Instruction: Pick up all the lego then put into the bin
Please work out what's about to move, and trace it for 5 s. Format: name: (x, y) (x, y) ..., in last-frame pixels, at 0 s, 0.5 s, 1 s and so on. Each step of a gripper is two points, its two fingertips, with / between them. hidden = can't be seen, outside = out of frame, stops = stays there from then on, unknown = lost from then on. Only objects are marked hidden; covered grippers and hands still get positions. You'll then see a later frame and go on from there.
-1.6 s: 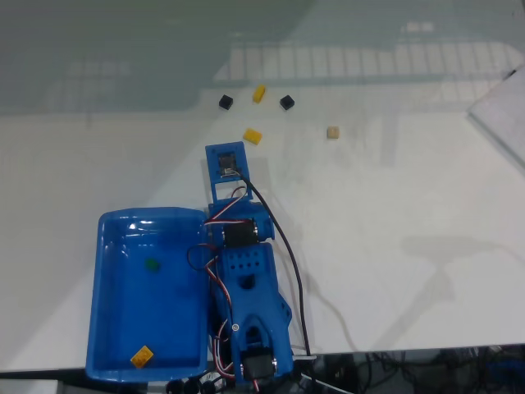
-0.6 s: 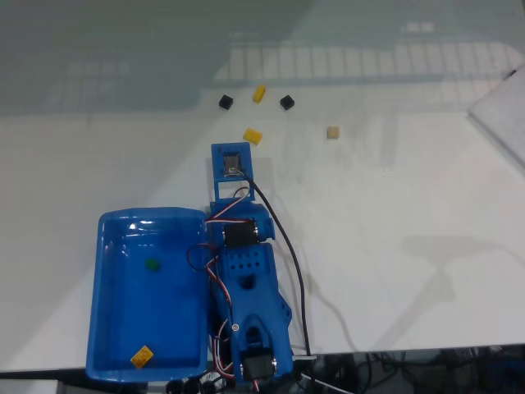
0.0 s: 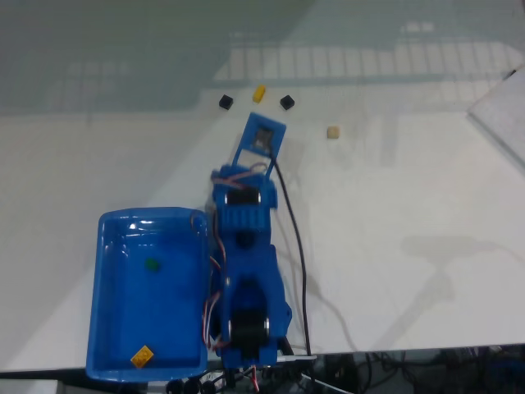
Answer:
gripper: (248, 183)/(224, 172) (261, 135)/(241, 118) (264, 138)/(247, 124) (264, 139)/(249, 128) (262, 139)/(254, 134) (234, 109)/(225, 103) (135, 235)/(124, 242) (147, 269)/(134, 284) (153, 229)/(120, 248) (221, 105)/(190, 93) (237, 98)/(215, 86)

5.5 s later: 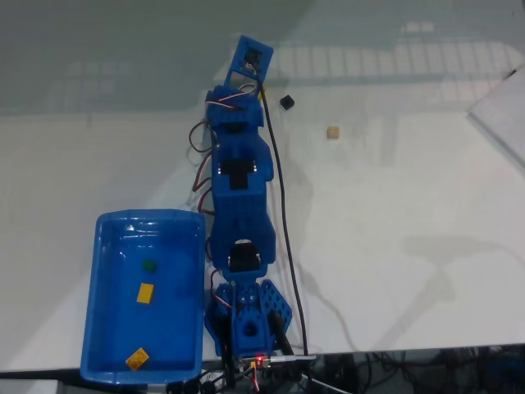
gripper: (237, 100)/(218, 92) (237, 101)/(225, 96) (236, 101)/(231, 99) (139, 115)/(133, 115) (131, 269)/(127, 274) (147, 267)/(127, 295) (198, 99)/(167, 92) (273, 90)/(251, 78) (272, 90)/(255, 82) (270, 92)/(267, 91) (215, 50)/(211, 49)

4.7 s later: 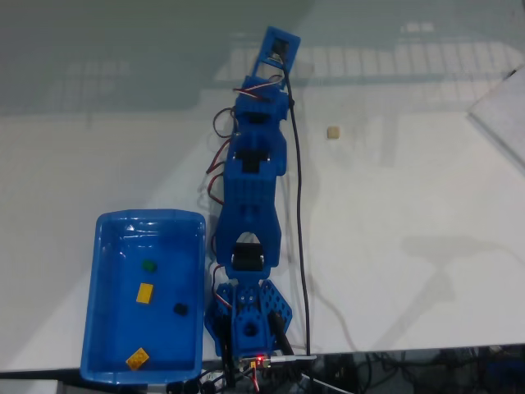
gripper: (267, 89)/(264, 87) (150, 82)/(146, 81) (124, 256)/(122, 258) (144, 264)/(123, 291) (204, 108)/(173, 98) (270, 86)/(254, 66) (291, 92)/(274, 74) (301, 101)/(284, 84) (295, 103)/(280, 90) (294, 101)/(286, 94) (294, 101)/(290, 98)

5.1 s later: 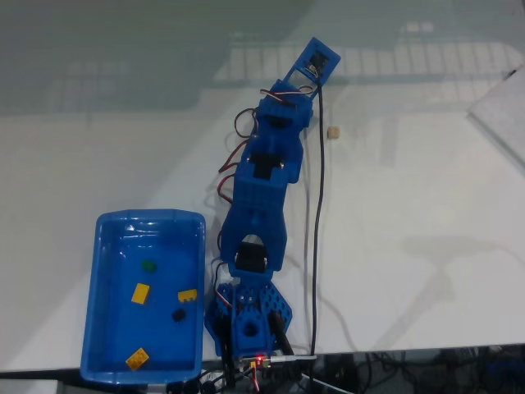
gripper: (294, 100)/(290, 97) (213, 45)/(207, 42) (122, 231)/(116, 235) (139, 266)/(122, 291) (157, 180)/(125, 197) (305, 113)/(275, 105) (336, 145)/(309, 132) (341, 141)/(314, 128) (344, 138)/(317, 125) (347, 135)/(332, 128) (346, 135)/(341, 133)

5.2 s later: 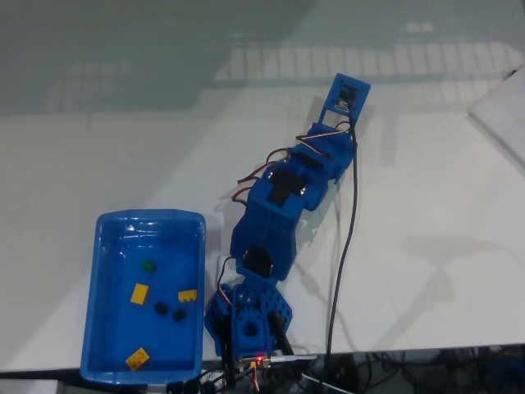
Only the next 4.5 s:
beige lego brick: hidden (284, 62) hidden hidden (162, 295) stops
gripper: (346, 135)/(342, 133) (296, 61)/(291, 59) (145, 154)/(138, 156) (145, 262)/(140, 268) (144, 226)/(122, 247) (240, 125)/(240, 125) (259, 155)/(259, 155) (259, 208)/(259, 208) (259, 213)/(259, 213) (259, 213)/(259, 213)

